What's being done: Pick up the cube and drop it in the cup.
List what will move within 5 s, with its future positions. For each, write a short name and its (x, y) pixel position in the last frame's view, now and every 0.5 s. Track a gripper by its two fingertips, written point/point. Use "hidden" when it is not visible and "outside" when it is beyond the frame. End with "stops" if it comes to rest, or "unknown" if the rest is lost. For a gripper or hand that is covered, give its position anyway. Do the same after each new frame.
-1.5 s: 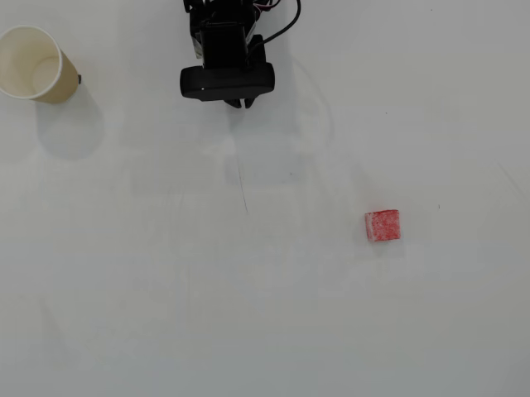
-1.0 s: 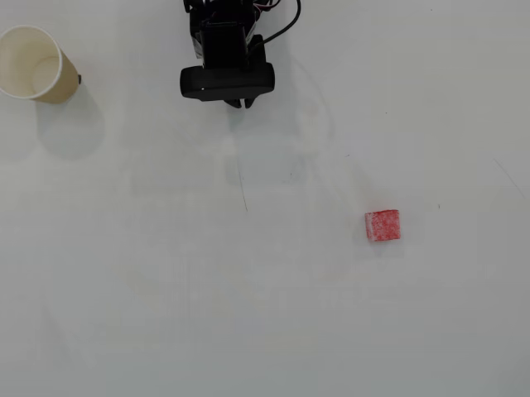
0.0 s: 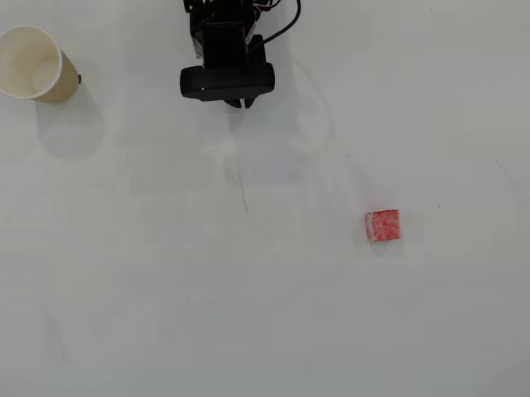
gripper: (244, 104)/(243, 104) (245, 129)/(245, 129) (246, 166)/(246, 166) (246, 171)/(246, 171) (277, 164)/(277, 164) (298, 158)/(298, 158) (325, 145)/(325, 145) (334, 139)/(332, 140) (337, 138)/(302, 160) (337, 133)/(283, 168) (341, 128)/(288, 167)

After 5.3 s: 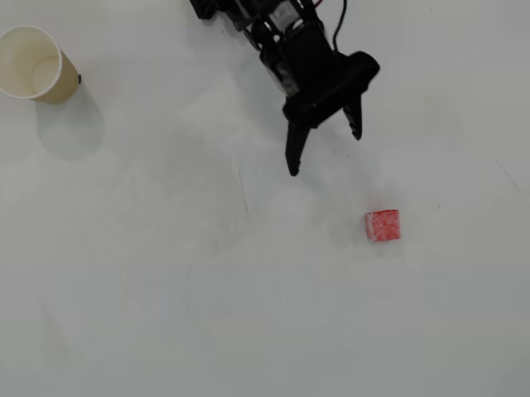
gripper: (357, 142)/(303, 183) (372, 176)/(318, 215) (373, 217)/(319, 252) (402, 202)/(352, 242) (410, 202)/(362, 243) (404, 217)/(355, 255) (398, 225)/(348, 261) (403, 230)/(353, 268) (409, 236)/(359, 274) (403, 232)/(366, 259) (403, 232)/(390, 242)

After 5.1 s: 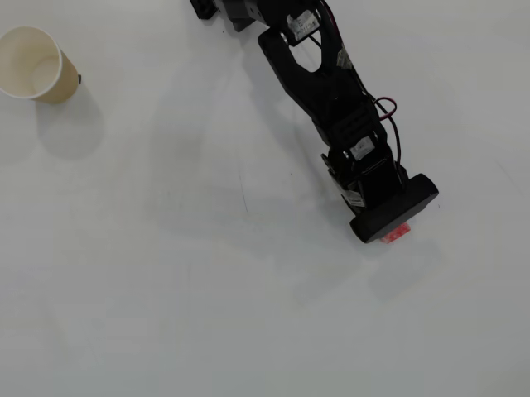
red cube: (389, 223) (389, 223) (382, 216) (357, 200) (294, 187) (189, 174) (105, 134) (58, 95) (35, 55) (30, 38) (36, 36)
gripper: (403, 232)/(390, 241) (403, 232)/(390, 241) (396, 234)/(382, 243) (379, 214)/(364, 224) (322, 210)/(304, 216) (207, 208)/(187, 206) (94, 170)/(76, 161) (45, 128)/(29, 114) (7, 66)/outside (17, 60)/(7, 44) (31, 59)/(22, 43)

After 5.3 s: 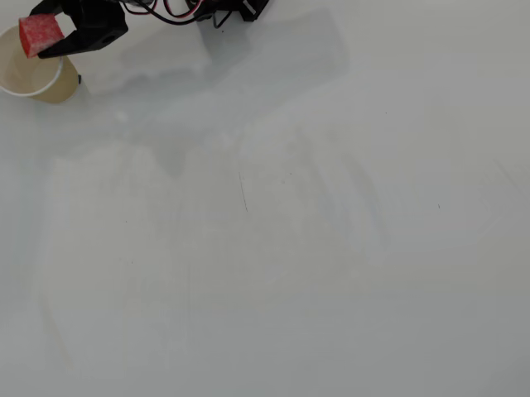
red cube: (41, 35) (43, 43) (40, 56) (30, 59) (25, 63) (27, 64) (21, 58) (15, 57) (15, 56) (10, 47) (22, 59)
gripper: (34, 56)/(25, 40) (39, 64)/(29, 48) (43, 78)/(33, 64) (26, 80)/(16, 65) (21, 87)/(10, 72) (24, 89)/(13, 74) (19, 81)/(9, 66) (6, 81)/outside (10, 82)/outside (5, 71)/outside outside

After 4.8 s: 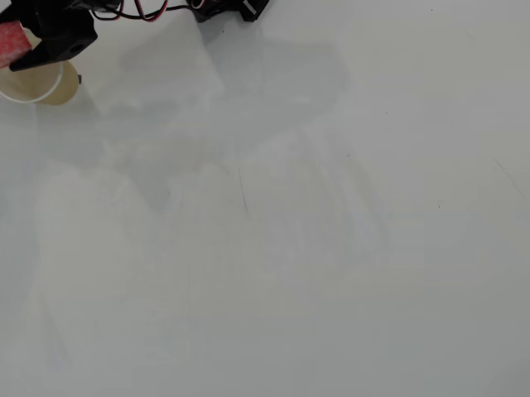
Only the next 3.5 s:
red cube: (8, 45) (42, 79) stops
gripper: (1, 71)/outside (3, 69)/outside (7, 72)/outside (11, 77)/(11, 76) (33, 115)/(33, 115) (146, 161)/(146, 161) (212, 157)/(212, 157) (233, 113)/(233, 113)

